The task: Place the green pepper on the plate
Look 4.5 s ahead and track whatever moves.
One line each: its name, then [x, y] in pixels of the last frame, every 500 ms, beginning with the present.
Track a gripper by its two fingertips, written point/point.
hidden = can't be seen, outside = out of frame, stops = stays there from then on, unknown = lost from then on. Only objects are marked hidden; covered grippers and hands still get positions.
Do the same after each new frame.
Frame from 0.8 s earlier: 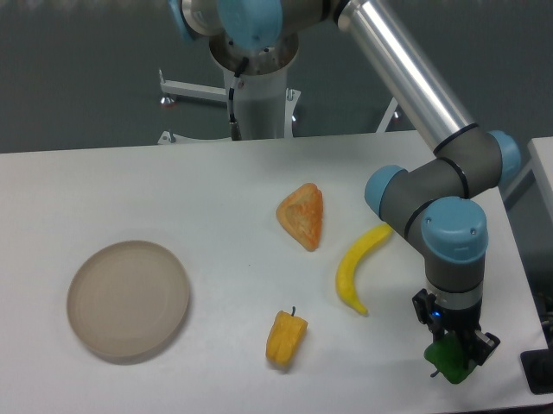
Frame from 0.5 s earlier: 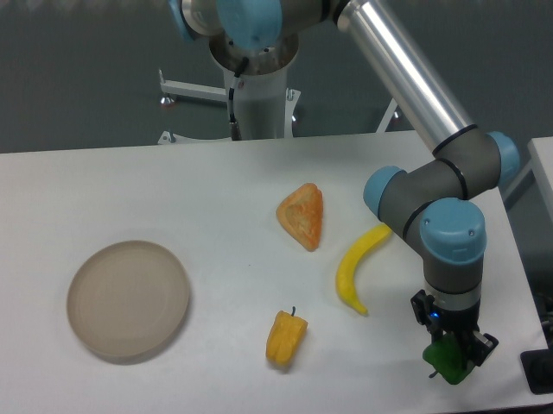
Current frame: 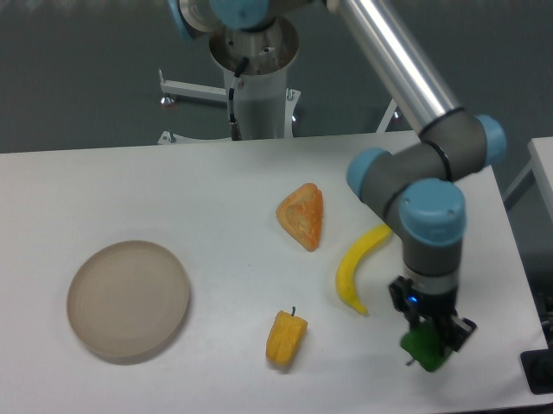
green pepper: [425, 345] [326, 311] [226, 278] [166, 285] [138, 293] [134, 295] [132, 296] [132, 298] [135, 302] [135, 302]
gripper: [439, 349]/[427, 340] [338, 299]/[326, 291] [233, 275]/[221, 269] [163, 282]/[150, 278] [144, 295]/[130, 291] [143, 295]/[129, 291] [144, 296]/[123, 290] [150, 297]/[115, 287] [162, 297]/[119, 283] [273, 304]/[230, 287]

